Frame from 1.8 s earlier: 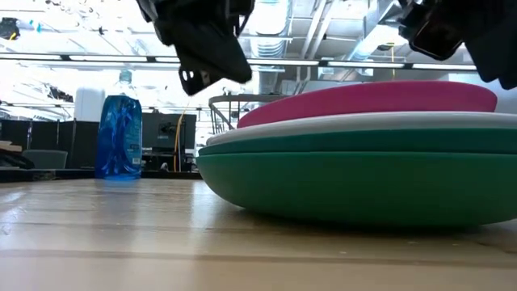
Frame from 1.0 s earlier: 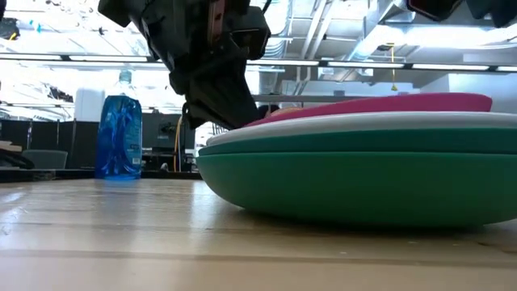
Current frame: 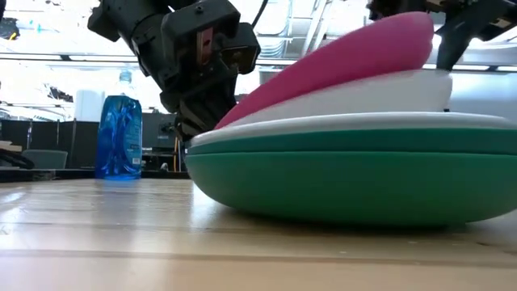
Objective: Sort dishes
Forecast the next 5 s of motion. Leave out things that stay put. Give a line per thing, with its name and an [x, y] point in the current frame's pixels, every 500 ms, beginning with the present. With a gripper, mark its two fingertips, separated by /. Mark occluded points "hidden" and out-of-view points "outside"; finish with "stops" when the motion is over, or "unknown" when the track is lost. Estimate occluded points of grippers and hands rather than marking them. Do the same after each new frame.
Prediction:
pink plate: [327, 87] [324, 93] [325, 84] [332, 77] [330, 76] [329, 74] [321, 51] [313, 28] [305, 5] [305, 9] [309, 11]
white plate: [334, 121] [329, 134] [328, 136] [333, 137] [333, 136] [333, 136] [334, 132] [336, 128] stops
white plate: [356, 150] [343, 149] [342, 147] [347, 147] [347, 147] [347, 147] [350, 145] [353, 142] stops
dark teal plate: [364, 167] [351, 167] [349, 167] [353, 167] [353, 167] [353, 167] [357, 165] [360, 164] stops
green plate: [364, 186] [352, 185] [349, 185] [353, 186] [353, 186] [353, 186] [357, 186] [362, 187] [366, 188] stops
left gripper: [238, 144]/[218, 148] [223, 143]/[208, 147] [221, 141]/[209, 146] [225, 141]/[213, 146] [224, 141]/[212, 146] [224, 141]/[212, 146] outside outside outside outside outside
right gripper: [388, 50]/[440, 77] [362, 48]/[412, 61] [359, 50]/[412, 61] [373, 46]/[432, 59] [396, 53]/[494, 73] [408, 69]/[459, 104] [394, 47]/[429, 77] [379, 25]/[400, 50] [365, 3]/[371, 23] [353, 10]/[351, 31] [358, 12]/[357, 33]

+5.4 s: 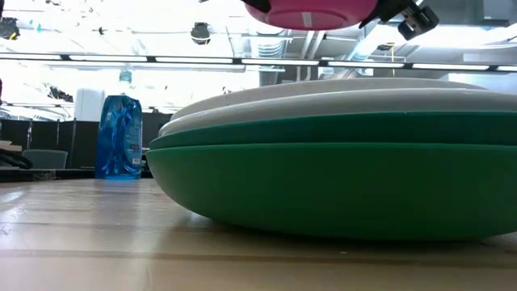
pink plate: [309, 6] [312, 6] [307, 3] [302, 1] [304, 0] [297, 2] [285, 7] [287, 11] [289, 10] [297, 2] [309, 0]
left gripper: [269, 12]/[269, 0] [276, 5]/[273, 0] outside outside outside outside [268, 0]/[272, 3] [272, 0]/[277, 6] [276, 0]/[281, 6] [284, 0]/[288, 1] [292, 0]/[296, 0]
right gripper: [360, 8]/[359, 28] [362, 10]/[361, 29] outside outside outside outside outside [334, 0]/[343, 2] [341, 0]/[349, 0] [354, 0]/[361, 0] outside

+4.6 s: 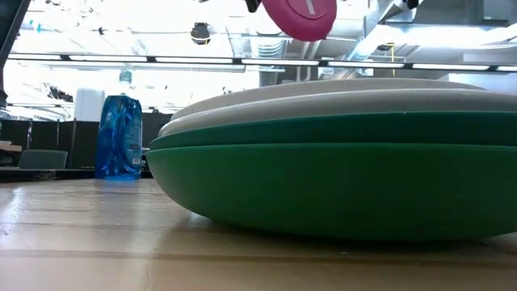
pink plate: [298, 1] [312, 0] [317, 0] [318, 0] [312, 3] [313, 3] [309, 5] stops
left gripper: [285, 0]/[289, 0] [294, 0]/[298, 0] [297, 0]/[302, 0] [297, 0]/[302, 0] [293, 0]/[298, 0] [294, 0]/[299, 0] [291, 0]/[296, 2] stops

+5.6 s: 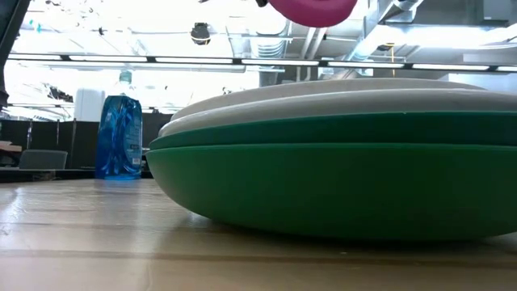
pink plate: [311, 0] [311, 0] [312, 0] [312, 0] [313, 0] [327, 21] [337, 62] [318, 73] [305, 82] [294, 103] [297, 104]
left gripper: [290, 0]/[294, 0] [290, 0]/[294, 0] [289, 0]/[293, 0] [283, 0]/[286, 2] [277, 0]/[279, 3] [263, 0]/[265, 2] [247, 0]/[248, 2] [243, 0]/[245, 6] [241, 0]/[244, 9] stops
right gripper: outside outside [338, 0]/[341, 0] [339, 0]/[341, 0] [340, 0]/[341, 0] [338, 5]/[337, 3] [326, 22]/[323, 18] [309, 33]/[306, 30] [295, 43]/[291, 39] [284, 66]/[280, 63] [286, 68]/[282, 65]

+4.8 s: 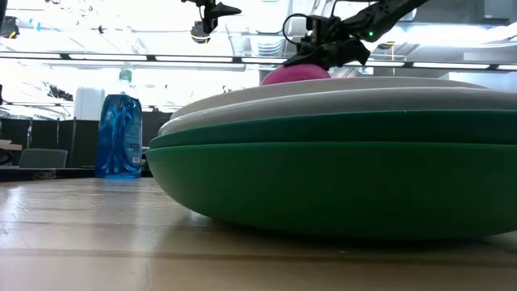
left gripper: [239, 0]/[242, 11] [240, 0]/[242, 13] [240, 0]/[242, 14] [240, 0]/[241, 15] [238, 2]/[239, 18] [236, 5]/[236, 21] [237, 11]/[236, 27] [244, 35]/[241, 52] [250, 38]/[246, 56] [241, 65]/[232, 78] [228, 91]/[215, 99]
right gripper: [286, 68]/[282, 65] [287, 68]/[283, 65] [287, 68]/[283, 64] [285, 71]/[281, 68] [282, 79]/[278, 76] [281, 87]/[274, 83] [288, 91]/[272, 82] [290, 87]/[274, 70] [284, 83]/[274, 68] [316, 89]/[324, 83] [342, 95]/[369, 96]

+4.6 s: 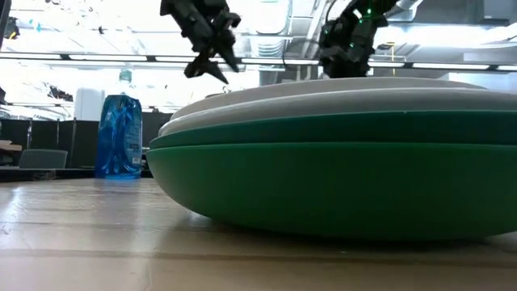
grey dish rack: [297, 132] [297, 132] [297, 132] [297, 130] [297, 129] [297, 127] [295, 126] [293, 125] [290, 126] [282, 129] [275, 132]
left gripper: [238, 72]/[229, 84] [225, 95]/[212, 103] [217, 100]/[203, 107] [219, 106]/[205, 113] [221, 111]/[207, 118] [222, 114]/[207, 121] [220, 114]/[205, 121] [218, 113]/[203, 120] stops
right gripper: [325, 91]/[337, 86] [346, 96]/[377, 98] [353, 112]/[377, 114] [352, 113]/[371, 115] [352, 114]/[364, 115] [350, 114]/[358, 115] [345, 113]/[353, 114] [340, 112]/[348, 114] [337, 111]/[344, 113] [334, 111]/[341, 113] [331, 111]/[339, 112]

